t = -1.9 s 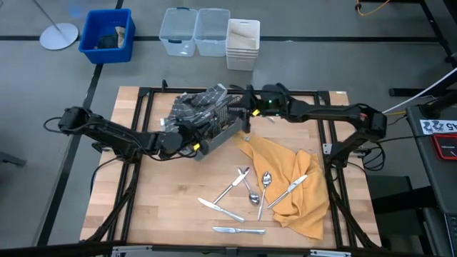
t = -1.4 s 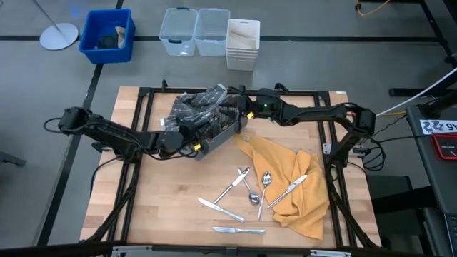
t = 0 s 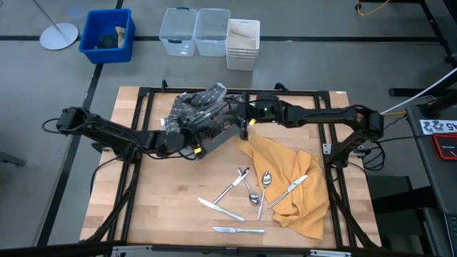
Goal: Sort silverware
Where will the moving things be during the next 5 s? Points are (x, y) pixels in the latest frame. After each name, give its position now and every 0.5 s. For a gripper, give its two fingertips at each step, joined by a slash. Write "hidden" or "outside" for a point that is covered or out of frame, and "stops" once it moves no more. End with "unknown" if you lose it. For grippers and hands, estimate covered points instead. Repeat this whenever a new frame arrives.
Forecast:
silver spoon: hidden (258, 111) (258, 111) (258, 111) (258, 111) (258, 110) (258, 109) (260, 105) (268, 88) (250, 96) (234, 105)
robot's left gripper: (209, 128)/(210, 128) (203, 129)/(203, 129) (198, 132)/(198, 133) stops
robot's right gripper: (224, 118)/(225, 113) (249, 110)/(251, 105) (263, 105)/(265, 101) (259, 107)/(261, 103) (256, 110)/(258, 107) (254, 109)/(256, 105) (256, 108)/(256, 107) (258, 102)/(258, 102) (265, 86)/(266, 86) (251, 91)/(251, 91) (229, 111)/(229, 111)

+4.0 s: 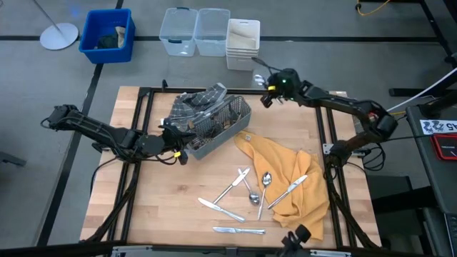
silver spoon: (268, 88) (250, 96) (234, 105) (220, 114) (217, 115) (216, 116) (215, 117) (216, 117) (215, 121) (216, 123) (216, 125)
robot's left gripper: (196, 134)/(196, 135) (196, 134)/(196, 135) (197, 131)/(198, 132) (203, 118)/(203, 119) (210, 111)/(211, 111) (217, 111)/(217, 111) (220, 112)/(220, 112) (220, 112)/(220, 113) (220, 113)/(221, 113) (220, 113)/(220, 113) (225, 135)/(226, 135)
robot's right gripper: (265, 86)/(266, 86) (251, 91)/(251, 91) (229, 111)/(229, 111) (218, 116)/(218, 115) (217, 114)/(217, 113) (217, 114)/(217, 114) (219, 114)/(219, 113) (219, 113)/(219, 112) (223, 117)/(225, 111) (229, 115)/(231, 109) (235, 135)/(235, 128)

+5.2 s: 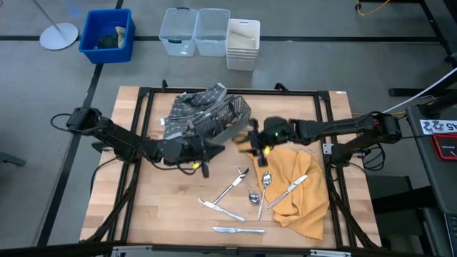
robot's left gripper: (225, 148)/(225, 149) (220, 168)/(220, 169) (215, 171)/(215, 172) (216, 171)/(216, 172) (215, 171)/(216, 172) (215, 171)/(216, 172) (216, 171)/(216, 172) (223, 170)/(223, 170) (236, 170)/(236, 171) (250, 174)/(250, 174) (248, 169)/(248, 170)
robot's right gripper: (239, 153)/(237, 146) (249, 182)/(250, 176) (260, 182)/(265, 180) (262, 190)/(267, 188) (263, 188)/(265, 187) (260, 189)/(261, 188) (251, 185)/(252, 185) (253, 190)/(254, 190) (254, 194)/(255, 193) stops

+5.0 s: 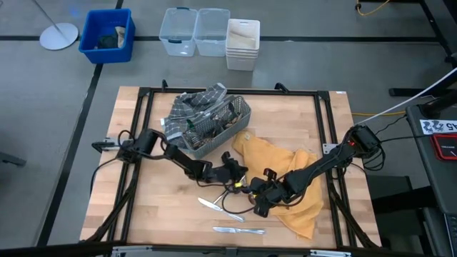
silver spoon: (257, 194) (258, 194) (261, 191) (259, 180) (256, 161) (241, 135) (236, 110) (232, 107) (229, 115) (228, 118) (227, 120)
robot's left gripper: (248, 169)/(248, 170) (248, 168)/(248, 169) (251, 170)/(251, 171) (253, 169)/(253, 170) (243, 162)/(243, 163) (221, 145)/(221, 146) (205, 136)/(205, 136) stops
robot's right gripper: (254, 194)/(254, 193) (255, 196)/(255, 195) (256, 195)/(257, 194) (254, 181)/(254, 181) (251, 159)/(251, 158) (236, 134)/(237, 133) (228, 101)/(228, 100) (231, 103)/(231, 103) (224, 111)/(224, 110) (224, 113)/(225, 110) (225, 110)/(228, 104)

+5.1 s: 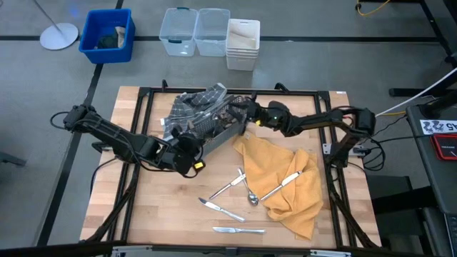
silver table knife: (228, 186) (228, 186) (228, 186) (228, 186) (227, 185) (226, 183) (224, 180) (219, 178) (214, 177) (209, 176) (208, 173)
robot's left gripper: (205, 140)/(205, 141) (213, 162)/(213, 162) (227, 183)/(227, 186) (233, 179)/(233, 185) (231, 183)/(231, 189) (224, 180)/(224, 185) (220, 175)/(221, 181) (215, 177)/(216, 182) (206, 174)/(207, 180) (206, 174)/(208, 179) (206, 170)/(210, 174)
robot's right gripper: (226, 109)/(229, 103) (231, 123)/(233, 116) (240, 161)/(239, 154) (257, 182)/(256, 175) (260, 183)/(259, 176) stops

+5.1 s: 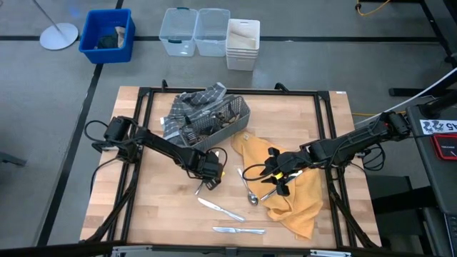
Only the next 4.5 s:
silver table knife: (208, 173) (207, 173) (207, 174) (207, 175) (211, 172) (216, 164) (219, 152) (211, 128) (199, 123) (192, 129)
robot's left gripper: (206, 170)/(210, 175) (205, 174)/(206, 176) (206, 174)/(206, 176) (206, 174)/(207, 176) (210, 175)/(211, 176) (219, 172)/(219, 174) (218, 153)/(219, 154) (209, 128)/(210, 130) (197, 122)/(199, 123) (193, 127)/(194, 128)
robot's right gripper: (262, 182)/(260, 176) (262, 182)/(261, 176) (262, 182)/(260, 176) (262, 182)/(260, 176) (262, 182)/(261, 176) (262, 182)/(261, 176) (261, 174)/(260, 167) stops

